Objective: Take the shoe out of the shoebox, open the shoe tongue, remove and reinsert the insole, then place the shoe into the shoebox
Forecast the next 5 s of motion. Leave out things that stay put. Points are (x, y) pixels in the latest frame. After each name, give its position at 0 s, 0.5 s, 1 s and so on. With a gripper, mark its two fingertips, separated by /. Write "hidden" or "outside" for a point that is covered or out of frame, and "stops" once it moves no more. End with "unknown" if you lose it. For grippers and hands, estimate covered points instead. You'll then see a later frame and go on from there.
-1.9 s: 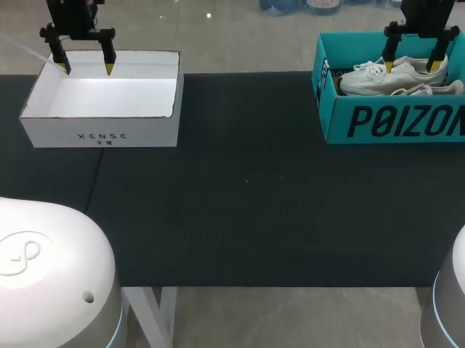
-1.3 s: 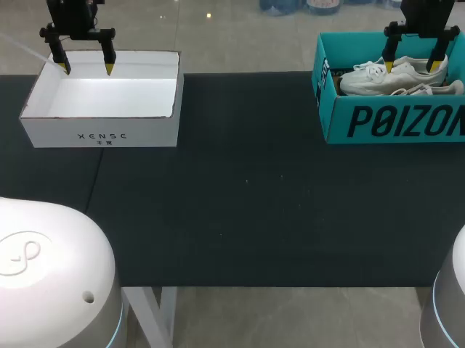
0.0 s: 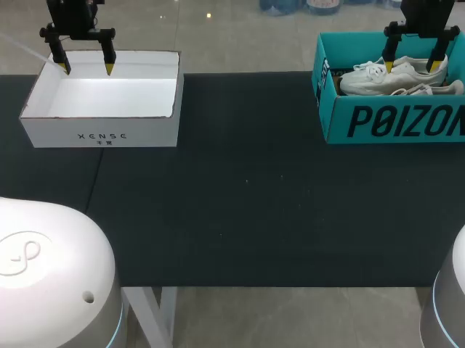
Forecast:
white sneaker: (407, 104) (407, 104) (407, 104) (407, 104) (407, 104) (407, 104) (407, 104) (407, 104) (407, 104) (409, 101) (412, 83)
robot's right gripper: (389, 72)/(425, 72) (389, 72)/(425, 72) (389, 72)/(425, 72) (390, 71)/(427, 71) (425, 75)/(462, 75) (441, 83)/outside (441, 89)/outside (439, 94)/outside (446, 92)/(464, 91) (458, 89)/(461, 89) outside

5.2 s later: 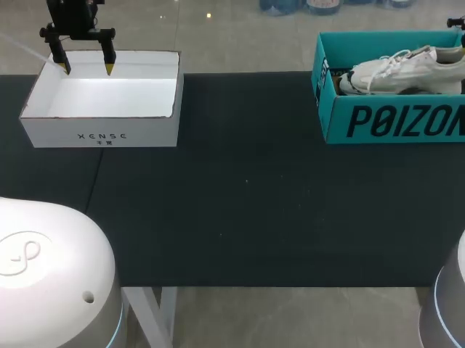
white sneaker: (413, 72) (407, 64) (402, 95) (376, 131) (341, 152) (313, 164) (286, 175) (282, 182) stops
robot's right gripper: outside outside (464, 74)/outside (449, 113)/(453, 113) (392, 132)/(396, 132) (360, 149)/(364, 149) (342, 158)/(346, 159) (337, 169)/(341, 169) (332, 168)/(349, 169) (345, 175)/(379, 167) (345, 173)/(376, 163)

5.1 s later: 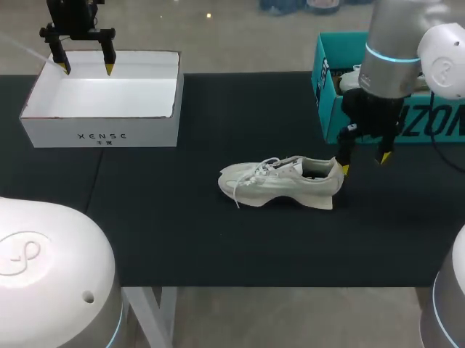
robot's right gripper: (345, 173)/(376, 163) (363, 180)/(386, 161) (387, 185)/(393, 156) (393, 190)/(392, 157) (392, 189)/(390, 157) (395, 190)/(386, 161) (384, 199)/(378, 169) (375, 192)/(372, 164) (366, 194)/(363, 167) (353, 192)/(350, 164) (340, 196)/(338, 169)

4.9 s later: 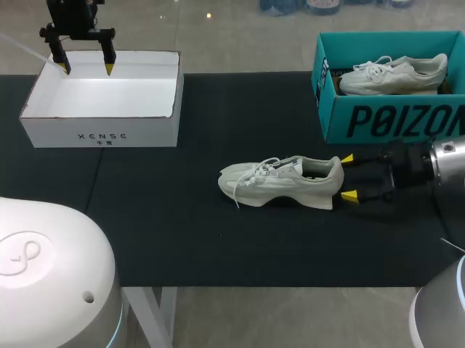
robot's left gripper: (72, 73)/(109, 73) (72, 73)/(109, 73) (72, 73)/(109, 73) (72, 73)/(109, 73) (72, 73)/(109, 73) (130, 79)/(165, 81) (214, 111)/(250, 113) (245, 121)/(282, 123) (245, 121)/(282, 123) (264, 145)/(301, 147) (276, 164)/(312, 167)
robot's right gripper: (342, 196)/(340, 168) (330, 199)/(328, 172) (325, 202)/(323, 176) stops

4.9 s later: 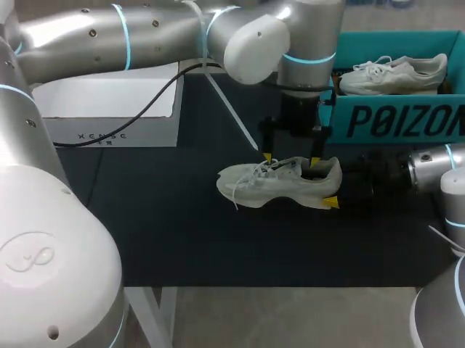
robot's left gripper: (273, 162)/(310, 164) (277, 167)/(312, 170) (284, 170)/(300, 171) (287, 165)/(288, 165) (275, 158)/(276, 159) (257, 164)/(275, 164) (263, 164)/(295, 164) (270, 168)/(287, 168) (269, 170)/(270, 170) (259, 175)/(262, 175) (251, 163)/(275, 162)

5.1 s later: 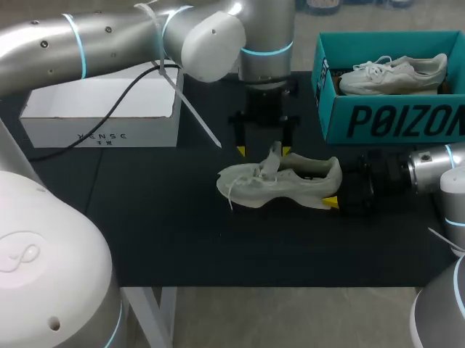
robot's left gripper: (248, 155)/(281, 155) (253, 133)/(288, 146) (257, 129)/(291, 144) (282, 123)/(306, 149) (292, 124)/(301, 156) (299, 152)/(300, 161) (301, 164)/(301, 164) (300, 181)/(300, 181) (297, 186)/(297, 186) (299, 183)/(298, 191) (299, 186)/(299, 192)

